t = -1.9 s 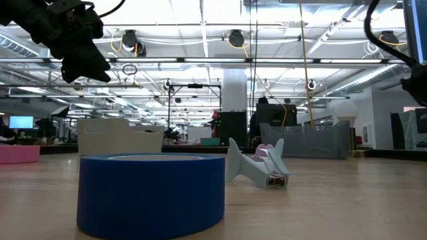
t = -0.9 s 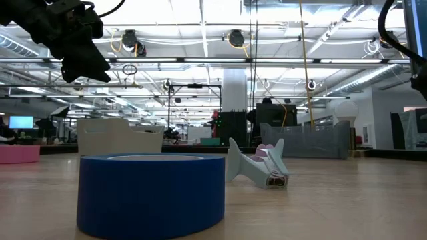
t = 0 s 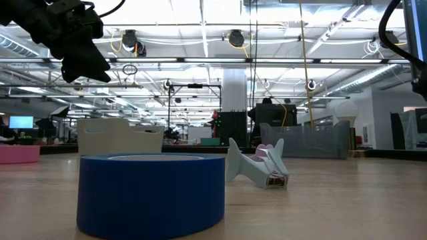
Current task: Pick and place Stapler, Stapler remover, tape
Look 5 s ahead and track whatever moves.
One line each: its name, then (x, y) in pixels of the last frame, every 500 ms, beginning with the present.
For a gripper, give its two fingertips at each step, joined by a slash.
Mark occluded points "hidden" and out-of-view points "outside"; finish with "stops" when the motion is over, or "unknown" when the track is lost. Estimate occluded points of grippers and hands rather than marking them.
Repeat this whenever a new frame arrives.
small blue stapler: hidden hidden hidden hidden (256, 67) (239, 48) (225, 30) (222, 24) stops
robot's left gripper: (111, 80)/(111, 70) (111, 80)/(111, 70) (126, 59)/(127, 46) (144, 58)/(144, 44) (177, 28)/(172, 11) (196, 24)/(192, 5) (209, 41)/(207, 17) (215, 25)/outside (216, 32)/(216, 6) (221, 27)/(221, 1) (237, 21)/outside
robot's right gripper: outside outside outside outside (283, 75)/(287, 84) (231, 47)/(233, 55) (222, 29)/(224, 36) (218, 26)/(219, 33) (217, 22)/(218, 29) stops

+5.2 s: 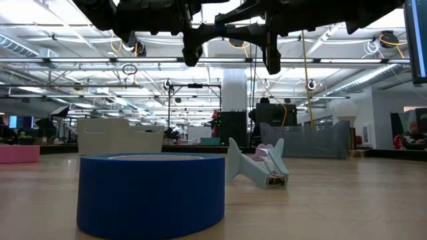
small blue stapler: (220, 25) (221, 21) (220, 23) (196, 62) (141, 95) hidden hidden hidden hidden hidden hidden
robot's left gripper: (233, 27)/outside (232, 17)/(230, 7) (229, 20)/(228, 13) (213, 67)/(214, 62) (136, 106)/(137, 106) (121, 132)/(123, 132) (117, 141)/(119, 142) (116, 141)/(120, 143) (118, 129)/(122, 130) (95, 94)/(99, 92) (42, 81)/(37, 73)
robot's right gripper: (216, 24)/(218, 31) (216, 21)/(217, 28) (216, 17)/(217, 31) (224, 6)/(225, 36) (226, 17)/(228, 45) (225, 18)/(228, 47) (224, 21)/(227, 48) (224, 21)/(227, 48) (224, 21)/(227, 48) (225, 25)/(228, 52) (226, 25)/(228, 52)

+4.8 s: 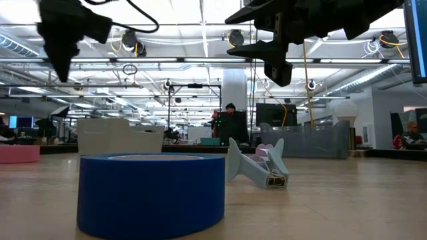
pink tape roll: (15, 154) (15, 154) (15, 154) (13, 154) (12, 154) (15, 139) (22, 115) hidden hidden hidden hidden
robot's left gripper: (61, 82)/(61, 77) (12, 95)/outside (6, 134)/outside (4, 149)/outside (6, 150)/outside (4, 163)/outside outside (102, 14)/(101, 9) outside outside outside
robot's right gripper: (226, 25)/(228, 52) (226, 25)/(228, 52) (226, 25)/(228, 52) (226, 25)/(228, 52) (225, 24)/(228, 51) (225, 23)/(228, 51) (225, 23)/(228, 51) (221, 8)/(221, 34) outside outside outside

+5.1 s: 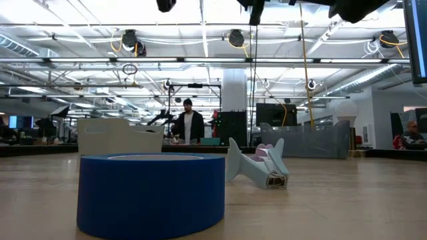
pink tape roll: hidden hidden hidden hidden (213, 10) (262, 73) (298, 113) (322, 135) (327, 137) (328, 136) (328, 148)
robot's left gripper: outside outside outside outside (172, 28)/(172, 8) (151, 64)/(155, 55) (152, 73)/(155, 63) (137, 80)/(141, 69) (137, 81)/(140, 71) stops
robot's right gripper: outside outside outside outside (219, 20)/(219, 22) (278, 82)/(279, 82) (307, 119)/(308, 119) (329, 131)/(330, 131) (331, 132)/(332, 132) (334, 133)/(335, 133) (327, 131)/(331, 130)

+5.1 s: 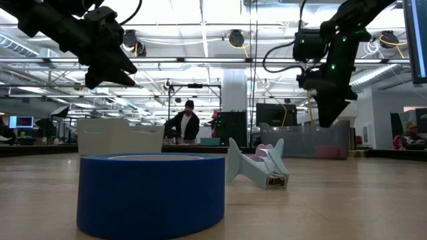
robot's left gripper: (135, 83)/(138, 72) (136, 75)/(138, 62) (132, 46)/(130, 27) (140, 14)/outside (119, 33)/(122, 7) outside (21, 84)/outside outside outside outside outside
robot's right gripper: (323, 127)/(327, 127) (282, 44)/(283, 52) outside outside/(305, 10) (340, 13)/(333, 23) (349, 29)/(342, 38) (348, 23)/(340, 33) stops

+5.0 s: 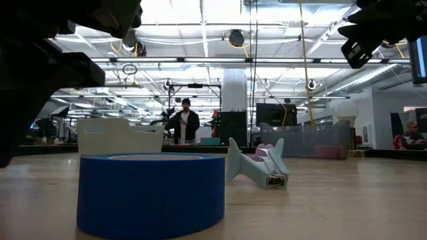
red tape roll: hidden (1, 169) (19, 164) (147, 68) hidden hidden (285, 1) (286, 2) (287, 3) (288, 5) (289, 8)
robot's left gripper: outside (3, 184)/outside (31, 181)/(23, 182) (149, 91)/(150, 89) outside (259, 0)/outside (283, 10)/(285, 4) (290, 15)/(291, 9) (289, 19)/(290, 14) (288, 20)/(290, 13) (280, 31)/(286, 1)
robot's right gripper: (348, 23)/(340, 33) (348, 23)/(340, 33) (347, 23)/(340, 33) (347, 23)/(340, 33) outside/(330, 10) outside outside/(284, 10) outside/(284, 11) outside/(285, 9) (288, 3)/(287, 5) (288, 6)/(287, 8)

